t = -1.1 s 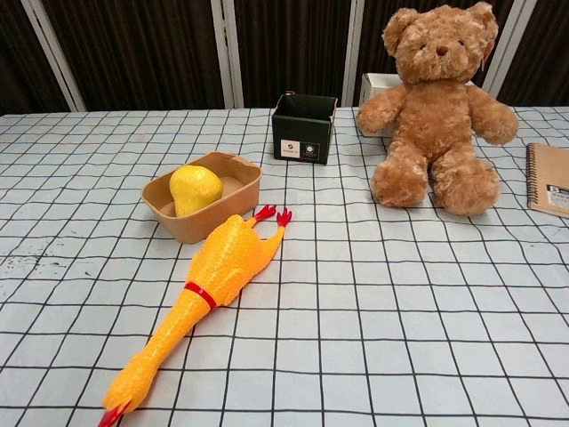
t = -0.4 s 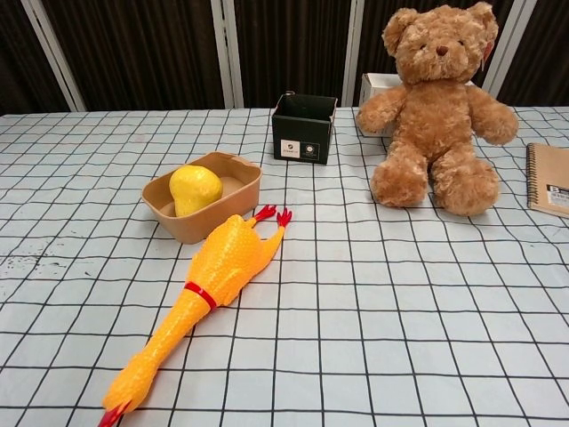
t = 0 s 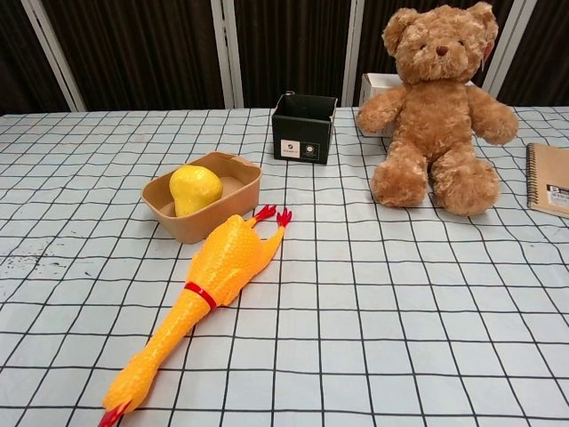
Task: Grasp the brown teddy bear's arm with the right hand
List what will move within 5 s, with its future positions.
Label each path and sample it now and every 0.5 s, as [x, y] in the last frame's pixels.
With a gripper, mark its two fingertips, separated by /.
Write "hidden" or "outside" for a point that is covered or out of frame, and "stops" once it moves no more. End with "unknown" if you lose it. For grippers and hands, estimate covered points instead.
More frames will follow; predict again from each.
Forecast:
black gripper with orange fingertips: outside outside [532, 119]/[544, 100] [506, 130]/[505, 110] [482, 130]/[485, 111] [481, 127]/[485, 115] [491, 126]/[493, 118] [478, 121]/[482, 113] [482, 118]/[486, 111] [488, 121]/[491, 113] [491, 122]/[494, 114]

